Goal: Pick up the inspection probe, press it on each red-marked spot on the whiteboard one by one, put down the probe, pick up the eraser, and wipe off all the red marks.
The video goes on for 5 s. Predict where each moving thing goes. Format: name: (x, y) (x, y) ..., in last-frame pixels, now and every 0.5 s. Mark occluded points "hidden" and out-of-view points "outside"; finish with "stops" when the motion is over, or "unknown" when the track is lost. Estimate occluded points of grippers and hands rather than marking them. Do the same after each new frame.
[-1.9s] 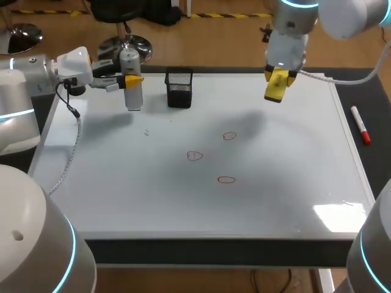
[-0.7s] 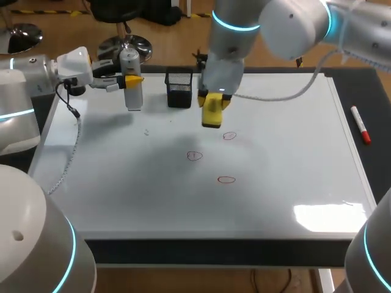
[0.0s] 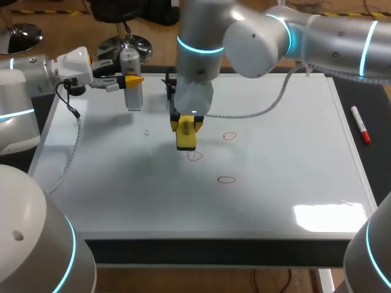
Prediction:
yellow whiteboard eraser: (186, 131) (181, 142) (181, 149) (183, 153) (187, 152) (191, 152) (201, 153) (210, 153) (210, 151) (215, 136) (234, 114)
robot's right gripper: (186, 128) (181, 141) (181, 148) (182, 152) (186, 151) (193, 151) (205, 151) (211, 151) (211, 150) (212, 134) (235, 111)

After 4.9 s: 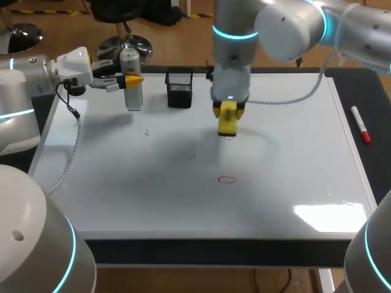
grey inspection probe: (132, 80) (132, 80) (132, 80) (132, 80) (132, 80) (137, 81) (150, 83) (165, 87) (183, 93) (198, 97) (213, 101)
yellow whiteboard eraser: (229, 117) (258, 103) (277, 99) (292, 95) (294, 92) stops
robot's left gripper: (135, 69) (135, 69) (135, 69) (135, 69) (135, 69) (135, 69) (147, 69) (170, 77) (186, 84) (206, 85) (221, 93)
robot's right gripper: (229, 115) (260, 102) (283, 99) (296, 93) stops

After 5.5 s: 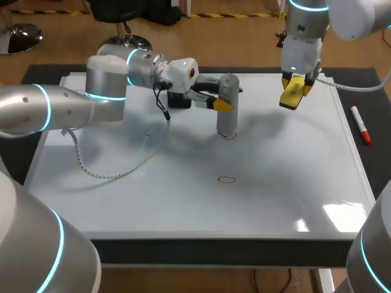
grey inspection probe: (228, 106) (230, 107) (232, 109) (232, 110) (232, 110) (232, 110) (230, 103) (227, 93) (207, 83) (182, 81) (154, 81)
robot's left gripper: (234, 96) (237, 99) (239, 100) (238, 101) (238, 102) (238, 102) (239, 100) (233, 85) (213, 74) (188, 71) (159, 71)

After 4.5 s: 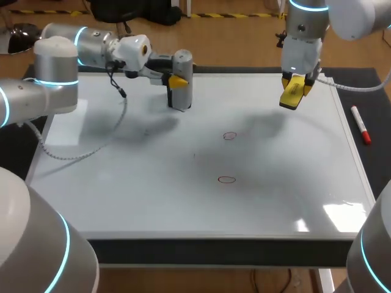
grey inspection probe: (182, 81) (154, 81) (141, 78) (131, 75) stops
yellow whiteboard eraser: (294, 91) (294, 91) (294, 91) (294, 91) (294, 91) (291, 91) (280, 94) (261, 95) (241, 100) (230, 110) (225, 119)
robot's left gripper: (188, 71) (159, 71) (140, 67) (134, 64) stops
robot's right gripper: (297, 90) (297, 90) (297, 90) (297, 90) (297, 90) (297, 90) (293, 91) (263, 92) (242, 97) (230, 108) (225, 117)

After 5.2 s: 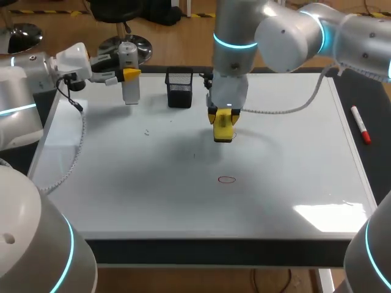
yellow whiteboard eraser: (223, 123) (221, 134) (221, 136) (222, 138) (225, 139) (231, 139) (239, 140) (243, 141) (250, 128) (256, 112) (271, 100)
robot's right gripper: (223, 121) (221, 132) (221, 132) (222, 136) (226, 136) (233, 137) (240, 138) (245, 139) (249, 131) (257, 112) (273, 94)

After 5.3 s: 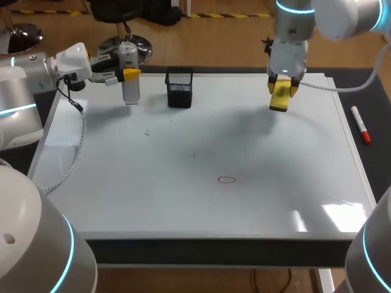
grey inspection probe: (129, 74) (129, 74) (129, 74) (130, 76) (131, 78) (142, 86) (161, 97) (180, 107) (197, 117) (207, 125) (208, 125)
yellow whiteboard eraser: (282, 94) (293, 92) stops
robot's left gripper: (133, 62) (133, 62) (133, 62) (133, 62) (132, 65) (137, 75) (161, 88) (185, 95) (201, 106) (215, 116) (215, 115)
robot's right gripper: (282, 92) (294, 91) stops

